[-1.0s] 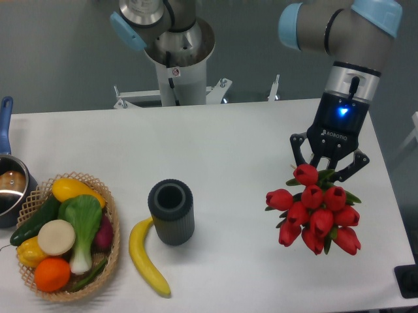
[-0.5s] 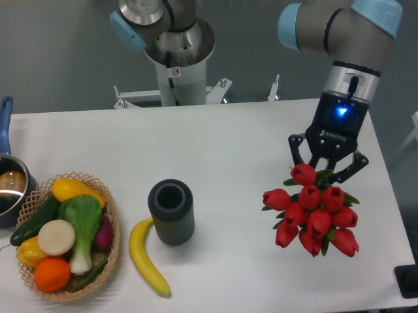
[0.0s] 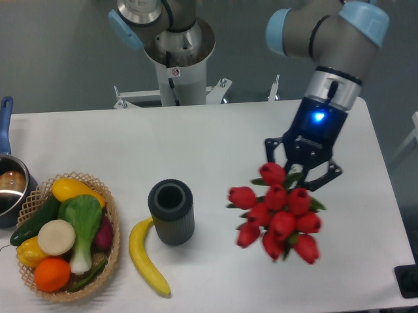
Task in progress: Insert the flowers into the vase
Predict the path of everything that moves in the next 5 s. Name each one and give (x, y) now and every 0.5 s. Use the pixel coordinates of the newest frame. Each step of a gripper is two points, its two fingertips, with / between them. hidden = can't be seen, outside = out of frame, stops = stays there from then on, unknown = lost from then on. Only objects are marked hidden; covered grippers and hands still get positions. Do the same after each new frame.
red tulip bouquet: (277, 210) (182, 190) (134, 151) (127, 139) (135, 148) (147, 164) (159, 180) (170, 189) (167, 194) stops
gripper: (288, 208)/(275, 202) (206, 209)/(194, 200) (153, 183)/(144, 172) (142, 174)/(134, 163) (146, 181)/(138, 169) (154, 190)/(146, 179) (166, 203)/(158, 192) (177, 206)/(168, 195) (172, 208)/(165, 198) (172, 209)/(163, 197) (177, 213)/(164, 197)

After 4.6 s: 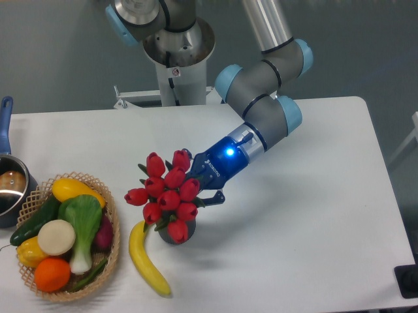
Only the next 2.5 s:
gripper: (172, 209)/(163, 198) (178, 214)/(164, 196) (187, 216)/(164, 188) (195, 214)/(168, 183) (206, 198)/(177, 170) (293, 161)/(255, 146)

